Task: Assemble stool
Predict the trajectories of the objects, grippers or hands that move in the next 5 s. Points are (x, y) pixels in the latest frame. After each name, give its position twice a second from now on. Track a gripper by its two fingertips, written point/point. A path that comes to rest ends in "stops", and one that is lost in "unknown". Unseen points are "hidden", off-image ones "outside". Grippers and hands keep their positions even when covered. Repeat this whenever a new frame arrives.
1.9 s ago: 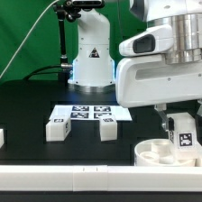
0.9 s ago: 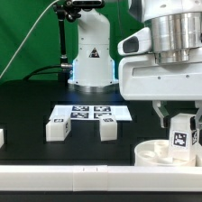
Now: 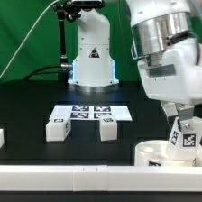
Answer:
round white stool seat: (165, 156) (164, 156) (164, 155) (163, 151) (162, 153) stops
gripper: (177, 126)/(184, 129) (184, 126)/(185, 129) (187, 127)/(179, 131) (190, 127)/(178, 131) (186, 117)/(168, 124) (168, 102)/(159, 106) (161, 105)/(159, 108) (137, 108)/(144, 108) (132, 111)/(161, 108) (125, 112)/(164, 108) (121, 116)/(163, 113)

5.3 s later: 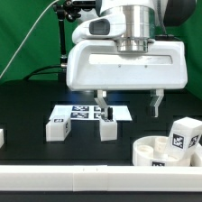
white stool leg: (108, 127) (108, 127) (108, 127) (108, 127) (108, 127) (108, 127) (108, 127) (108, 127) (108, 127) (108, 126) (110, 118)
gripper: (112, 119)/(148, 117) (110, 119)/(147, 117) (91, 123)/(124, 122) (100, 124)/(133, 121) (91, 118)/(123, 117) (89, 116)/(121, 115) (92, 120)/(123, 119) (92, 129)/(123, 128) (94, 134)/(123, 133) (100, 134)/(116, 133) (102, 118)/(119, 116)

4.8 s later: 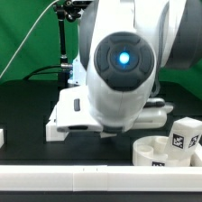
white stool leg: (108, 124) (112, 109) (112, 108) (111, 106) (110, 110) (112, 113) (122, 113) (121, 114) (131, 112) (134, 113) (138, 115)
gripper: (100, 130)/(116, 129) (104, 112)/(120, 111) (103, 115)/(120, 114) (102, 102)/(121, 101) (103, 102)/(123, 101) (99, 106)/(118, 105) (108, 102)/(129, 101) (110, 97)/(131, 96) (120, 95)/(140, 94) (127, 97)/(147, 94) (127, 100)/(147, 98)

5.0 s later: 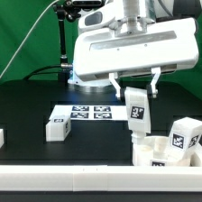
white stool leg: (138, 115) (140, 118) (143, 121) (143, 123) (145, 124) (145, 126) (144, 128) (143, 128) (141, 129) stops
gripper: (127, 100)/(147, 98) (136, 103)/(157, 101) (131, 105)/(151, 103) (131, 108)/(151, 106) (135, 108)/(155, 106) (134, 111)/(154, 109) (132, 114)/(152, 112) (133, 114)/(152, 112) (130, 116)/(155, 113) (120, 113)/(159, 109) (115, 100)/(155, 95)

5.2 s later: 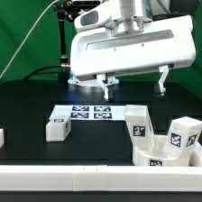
white stool leg: (182, 138) (182, 138) (182, 138) (182, 138) (182, 138) (182, 138) (182, 138) (182, 138) (181, 138) (179, 139) (178, 140)
round white stool seat: (161, 152) (161, 152) (161, 152) (161, 152) (161, 152) (161, 152) (161, 152) (161, 152) (160, 152) (158, 153) (157, 153)
gripper: (114, 101)/(155, 96) (112, 106)/(152, 101) (121, 106)/(159, 99) (117, 108)/(156, 100) (119, 110)/(152, 101) (136, 112)/(155, 102) (140, 116)/(149, 105) (143, 126)/(152, 113) (139, 127)/(149, 115) (142, 124)/(147, 118) (140, 124)/(149, 118)

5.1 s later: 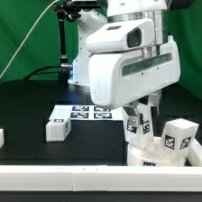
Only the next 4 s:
white stool leg: (178, 140) (181, 141) (181, 143) (179, 145) (178, 146) stops
round white stool seat: (157, 153) (161, 153) (164, 154) (165, 155) stops
white stool leg: (138, 127) (143, 127) (144, 127) (145, 128) (146, 128) (147, 128) stops
gripper: (139, 124)/(150, 118) (138, 125)/(157, 120) (133, 124)/(154, 123) (132, 123)/(151, 124) (133, 122)/(146, 125) (136, 121)/(143, 125) (140, 120)/(141, 125) (136, 113)/(147, 121) (132, 108)/(156, 112)

